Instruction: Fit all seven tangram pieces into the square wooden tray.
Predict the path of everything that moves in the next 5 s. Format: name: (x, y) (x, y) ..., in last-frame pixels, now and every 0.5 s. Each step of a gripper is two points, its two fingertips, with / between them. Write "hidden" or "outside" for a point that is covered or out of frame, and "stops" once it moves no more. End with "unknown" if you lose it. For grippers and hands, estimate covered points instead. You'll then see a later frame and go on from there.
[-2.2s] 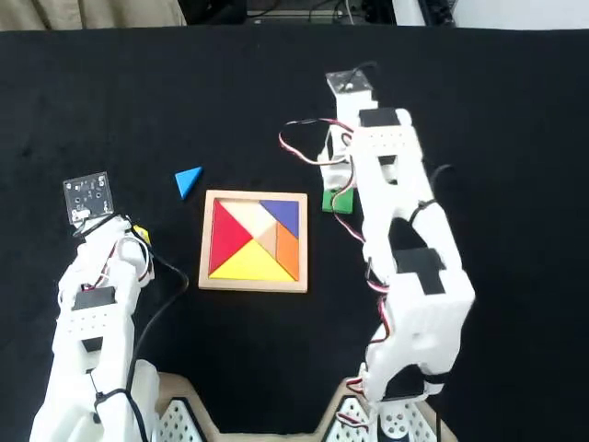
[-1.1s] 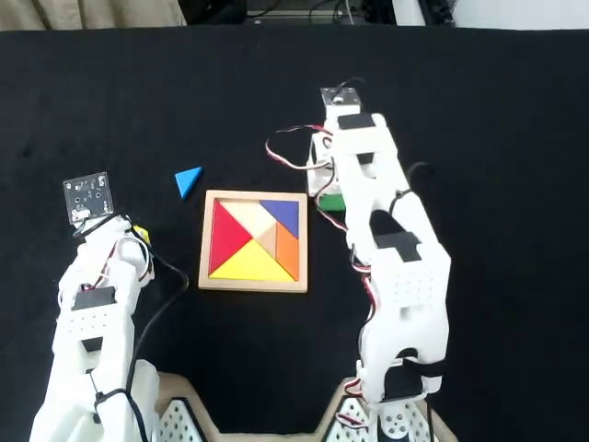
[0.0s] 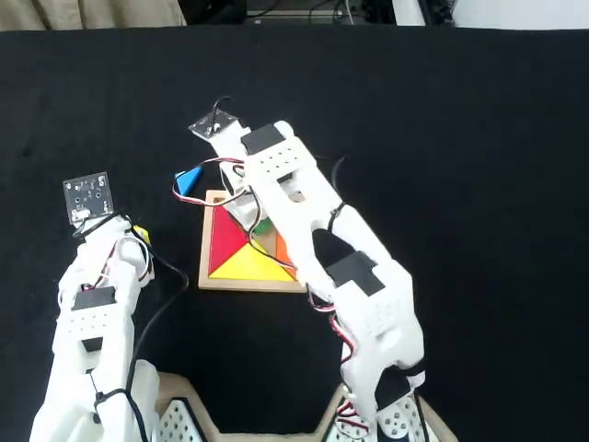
left gripper: (129, 229)/(137, 227) (129, 229)/(137, 227) (129, 229)/(137, 227) (129, 229)/(137, 227) (129, 229)/(137, 227) (132, 228)/(140, 227) (138, 226)/(147, 224) (145, 223)/(154, 222) (152, 205)/(161, 204) (165, 194)/(173, 194) (178, 184)/(186, 183)
right gripper: (248, 228)/(270, 211) (248, 229)/(270, 212) (249, 231)/(270, 213) (250, 234)/(270, 218) (246, 227)/(264, 213) (249, 215)/(267, 202) (277, 220)/(294, 210) (304, 225)/(320, 219) (317, 229)/(332, 225) (323, 226)/(337, 221) (328, 222)/(343, 218)

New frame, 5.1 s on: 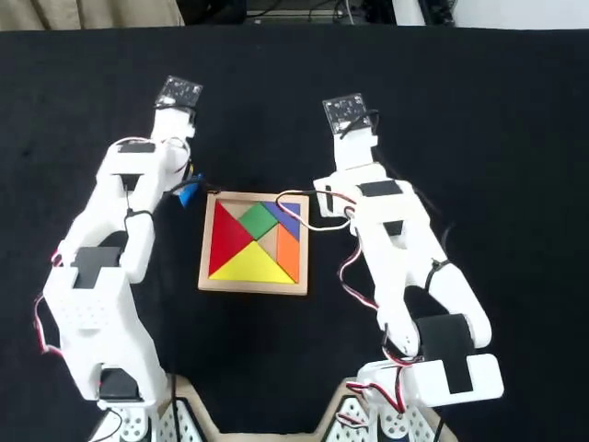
left gripper: (180, 181)/(189, 181) (168, 201)/(176, 203) (187, 228)/(194, 231) (189, 213)/(196, 215) (185, 195)/(192, 197) (181, 177)/(188, 179) (175, 173)/(182, 175) (178, 179)/(186, 182) (186, 183)/(197, 189) (186, 186)/(200, 194) (184, 185)/(200, 194)

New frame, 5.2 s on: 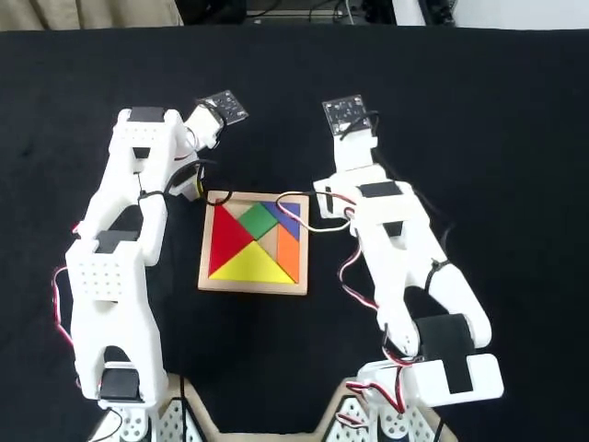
small blue triangle piece: hidden (189, 192) (209, 199) (240, 208) (242, 212) (244, 213) (244, 212) (242, 215) (237, 208) stops
left gripper: (183, 185)/(200, 194) (183, 191)/(198, 198) (203, 201)/(216, 207) (233, 215)/(242, 217) (234, 219)/(243, 222) (233, 225)/(242, 228) (231, 219)/(240, 222) (234, 212)/(243, 213) (230, 203)/(239, 205) (228, 203)/(237, 205) (225, 195)/(235, 195)
right gripper: (329, 222)/(344, 218) (329, 222)/(344, 218) (340, 220)/(355, 217) (355, 217)/(370, 215) stops

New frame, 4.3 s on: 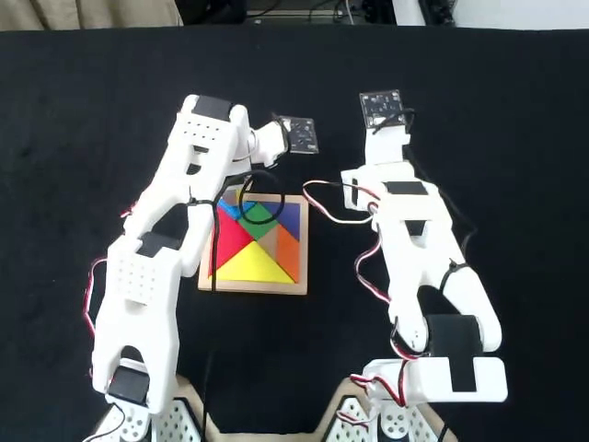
left gripper: (229, 202)/(238, 203) (225, 205)/(235, 206) (225, 180)/(235, 178) (150, 181)/(158, 179) (143, 204)/(152, 203) (142, 218)/(151, 218) (142, 229)/(150, 228) (127, 195)/(135, 193) (87, 155)/(96, 153) (28, 188)/(34, 190) (8, 323)/(13, 324)
right gripper: (355, 217)/(370, 215) (355, 217)/(370, 215) (355, 220)/(370, 218) (331, 252)/(345, 248) (322, 244)/(335, 239) (312, 242)/(325, 237) (307, 234)/(320, 230) (317, 180)/(328, 176) (359, 142)/(370, 138) (444, 216)/(454, 213) (502, 377)/(512, 373)

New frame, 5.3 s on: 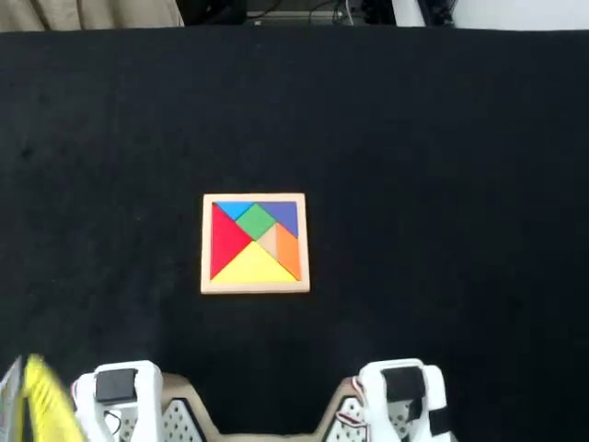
left gripper: (21, 356)/(33, 355) (43, 231)/(53, 231) (117, 214)/(125, 214) (127, 246)/(135, 245) (138, 284)/(148, 283) (140, 289)/(149, 288) stops
right gripper: outside (437, 262)/(447, 259) (381, 211)/(390, 209) (369, 234)/(378, 232) (377, 280)/(386, 278) (369, 288)/(379, 286) (364, 295)/(373, 292) stops

